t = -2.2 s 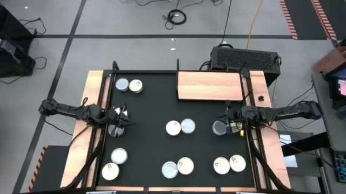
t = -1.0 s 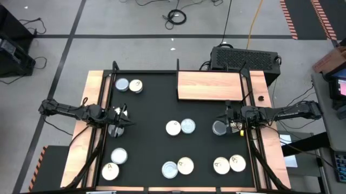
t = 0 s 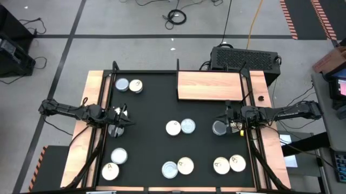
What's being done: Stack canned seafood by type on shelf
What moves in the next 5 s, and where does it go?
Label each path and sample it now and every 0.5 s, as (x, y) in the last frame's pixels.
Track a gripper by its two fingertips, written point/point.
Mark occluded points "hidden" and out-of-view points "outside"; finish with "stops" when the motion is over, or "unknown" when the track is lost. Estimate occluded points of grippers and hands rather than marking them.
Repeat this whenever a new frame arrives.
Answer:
left gripper: (135, 123)/(135, 124) (135, 123)/(135, 124) (135, 120)/(135, 121) (135, 117)/(135, 119) (137, 116)/(137, 117) (142, 114)/(142, 115) (160, 122)/(159, 126) (177, 131)/(171, 144) (175, 126)/(169, 141) (174, 124)/(169, 138) (175, 123)/(170, 137)
right gripper: (217, 116)/(217, 117) (217, 116)/(217, 117) (217, 115)/(217, 116) (217, 114)/(217, 115) (208, 111)/(208, 113) (196, 118)/(196, 120) (193, 130)/(193, 132) (200, 137)/(201, 139) (200, 134)/(201, 137) (200, 132)/(201, 135) (200, 130)/(201, 134)

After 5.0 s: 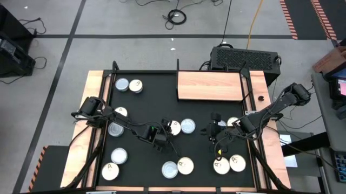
gold pull-tab can: (173, 128) (173, 127) (179, 121) (188, 109) (196, 94) (196, 89) (191, 84) (191, 79) stops
left gripper: (175, 123)/(170, 137) (175, 121)/(171, 135) (180, 115)/(177, 129) (187, 103)/(185, 117) (194, 88)/(193, 102) (195, 83)/(194, 97) (191, 78)/(190, 92) (190, 74)/(190, 87) (190, 72)/(191, 88) (187, 77)/(186, 96) (178, 84)/(176, 105)

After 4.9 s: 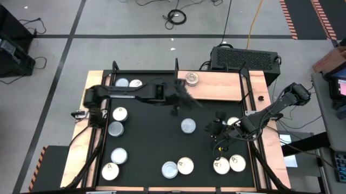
gold pull-tab can: (136, 86) hidden hidden hidden (136, 86) (136, 87) (141, 91) (155, 103) (176, 112) (189, 101) (194, 79)
left gripper: (181, 85)/(180, 105) (164, 83)/(163, 103) (147, 82)/(147, 100) (137, 81)/(137, 98) (136, 80)/(136, 95) (136, 81)/(136, 94) (141, 85)/(140, 98) (154, 97)/(152, 111) (176, 106)/(173, 120) (188, 95)/(186, 109) (192, 73)/(192, 87)
right gripper: (205, 126)/(205, 130) (205, 129)/(205, 133) (204, 132)/(204, 136) (203, 134)/(204, 138) (203, 134)/(204, 138) (203, 134)/(204, 138) (203, 134)/(204, 138) (203, 133)/(204, 138) (207, 131)/(207, 135) (210, 128)/(210, 132) (212, 126)/(211, 131)

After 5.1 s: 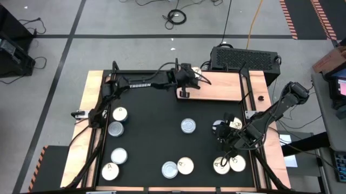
left gripper: (193, 68)/(194, 82) (191, 68)/(192, 82) (190, 67)/(191, 81) (190, 68)/(191, 84) (191, 68)/(191, 86) (172, 77)/(171, 95) (148, 93)/(146, 111) (133, 108)/(129, 125) (129, 108)/(124, 124) (125, 109)/(121, 124) (122, 109)/(119, 124)
right gripper: (212, 126)/(211, 131) (212, 126)/(211, 131) (212, 126)/(211, 131) (212, 126)/(211, 131) (212, 126)/(211, 131) (212, 126)/(211, 131) (211, 126)/(211, 131) (210, 127)/(209, 131) (205, 127)/(204, 132) (190, 128)/(190, 132) (183, 129)/(183, 132)

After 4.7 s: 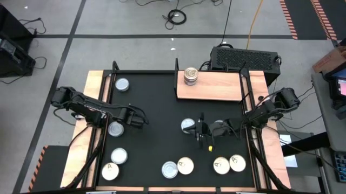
gold pull-tab can: hidden hidden hidden (120, 114) hidden hidden (184, 115) (185, 107) (188, 97) (189, 89) (189, 89)
left gripper: (123, 109)/(119, 124) (122, 108)/(118, 123) (122, 108)/(118, 122) (122, 108)/(119, 121) (130, 109)/(127, 122) (151, 112)/(148, 126) (178, 110)/(175, 124) (185, 101)/(183, 115) (187, 91)/(186, 105) (189, 83)/(189, 97) (189, 83)/(188, 98)
right gripper: (183, 129)/(183, 131) (183, 130)/(183, 133) (183, 130)/(184, 133) (184, 130)/(184, 133) (185, 130)/(185, 132) (195, 125)/(195, 127) (203, 120)/(203, 123) (205, 118)/(205, 121) (206, 117)/(206, 119) stops

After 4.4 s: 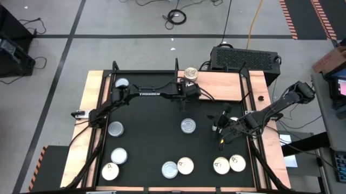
left gripper: (189, 83)/(189, 96) (189, 83)/(188, 98) (189, 83)/(188, 100) (189, 82)/(188, 101) (163, 100)/(159, 118) (143, 118)/(137, 133) (132, 140)/(119, 152) (121, 161)/(106, 170) stops
right gripper: (207, 116)/(207, 118) (207, 116)/(207, 118) (207, 116)/(207, 118) (207, 116)/(207, 118) (206, 118)/(206, 120) (204, 125)/(204, 127) (200, 142)/(200, 144) (203, 158)/(204, 161) (202, 162)/(203, 164) stops

